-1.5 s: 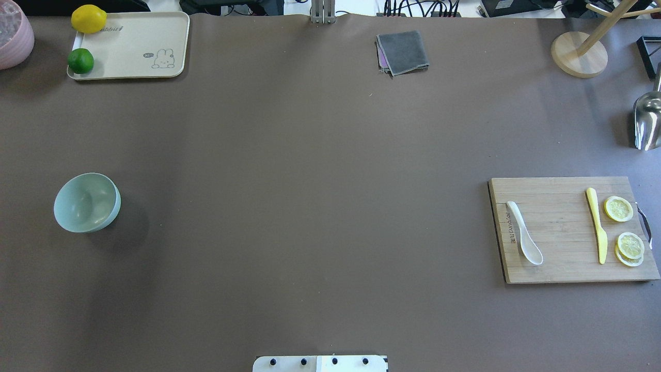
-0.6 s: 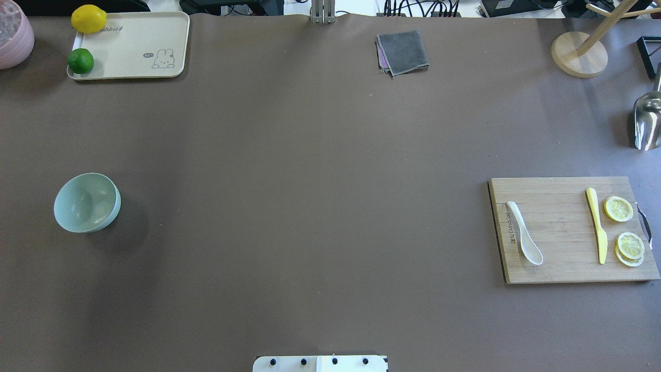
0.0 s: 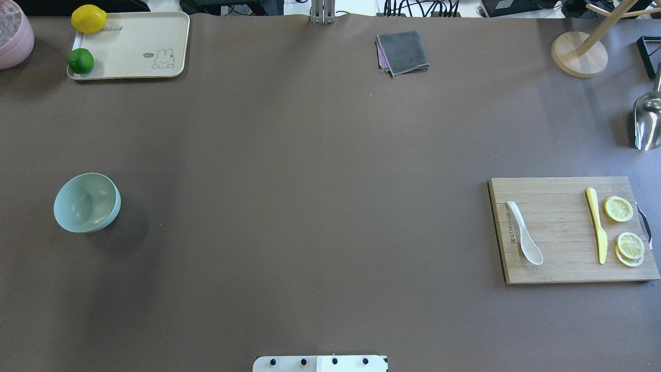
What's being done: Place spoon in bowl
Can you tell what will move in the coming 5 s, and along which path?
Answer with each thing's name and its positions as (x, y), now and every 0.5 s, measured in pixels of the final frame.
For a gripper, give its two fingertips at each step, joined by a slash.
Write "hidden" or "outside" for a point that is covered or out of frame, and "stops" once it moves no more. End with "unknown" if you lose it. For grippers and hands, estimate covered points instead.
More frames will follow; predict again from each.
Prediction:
robot's left gripper: outside outside outside outside outside outside outside outside outside outside/(35, 117) (25, 157)/(60, 160)

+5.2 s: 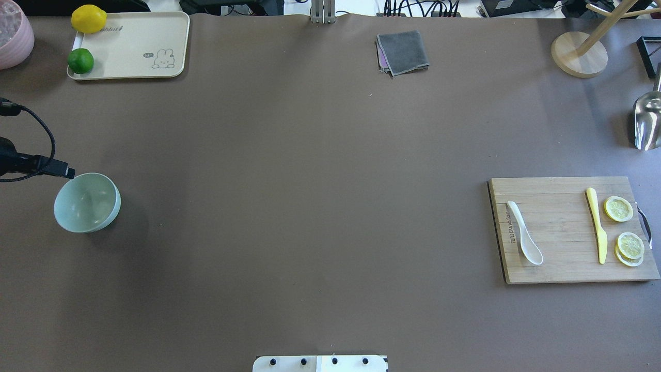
pale green bowl: (87, 203) (87, 203) (87, 203) (96, 188) (114, 159) (171, 147) (254, 148) (331, 150) (333, 158) stops
robot's left gripper: (37, 171)/(72, 175) (44, 184)/(78, 188) (48, 195)/(75, 198) (66, 200)/(68, 200) (74, 181)/(75, 181) (146, 116)/(148, 116) (260, 133)/(262, 132) (304, 160)/(306, 159) (303, 163)/(309, 162) (261, 144)/(297, 140) (182, 97)/(219, 97)
robot's right gripper: outside outside outside outside outside outside outside outside outside outside (608, 134)/(647, 136)

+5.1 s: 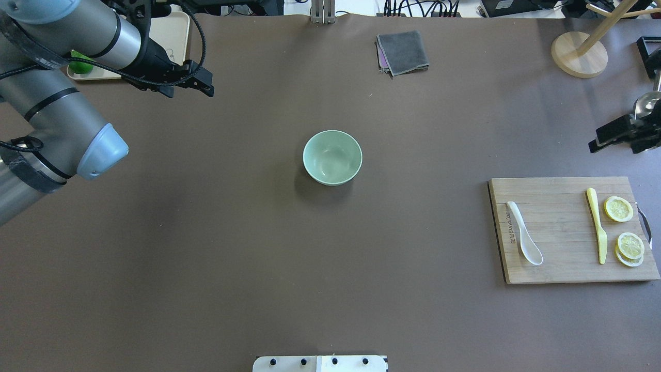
white ceramic spoon: (526, 236) (526, 236) (526, 236) (526, 236) (526, 236) (526, 236) (527, 236) (527, 234) (518, 217) (447, 157) (391, 133)
robot's left gripper: (175, 93)/(212, 93) (167, 90)/(204, 90) (167, 89)/(204, 89) (167, 89)/(204, 89) (168, 88)/(205, 88) (169, 88)/(206, 89) (169, 89)/(206, 89) (169, 89)/(206, 88) (168, 89)/(205, 89) (163, 90)/(200, 90) (127, 83)/(164, 85)
robot's right gripper: (592, 148)/(631, 149) (532, 202)/(568, 197) (508, 219)/(542, 212) (503, 220)/(532, 213) (499, 219)/(526, 213) (505, 216)/(519, 213) (510, 215)/(517, 214) (509, 214)/(516, 213) (505, 192)/(511, 191) (439, 127)/(447, 127) (364, 98)/(372, 98)

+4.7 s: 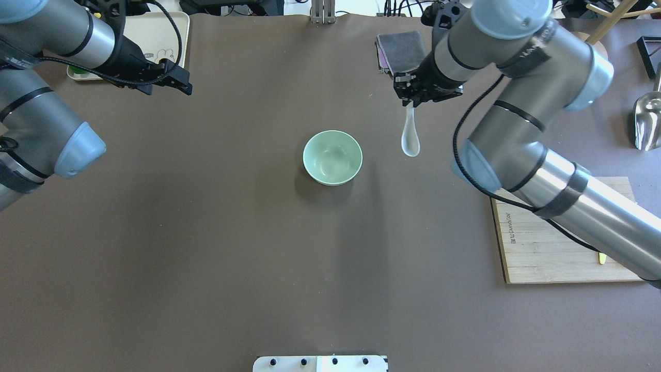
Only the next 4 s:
white ceramic spoon: (410, 128) (378, 137) (347, 146) (332, 151) stops
robot's left gripper: (153, 89)/(190, 90) (115, 78)/(152, 81) (109, 76)/(147, 78) (109, 75)/(146, 78) (105, 70)/(143, 73) (88, 57)/(127, 59) (54, 57)/(96, 59) outside/(28, 79) outside
robot's right gripper: (406, 105)/(414, 106) (346, 105)/(353, 106) (329, 122)/(336, 123) (327, 128)/(335, 129) (314, 120)/(346, 122) (392, 81)/(429, 86) (491, 60)/(529, 67) (615, 99)/(655, 93) outside

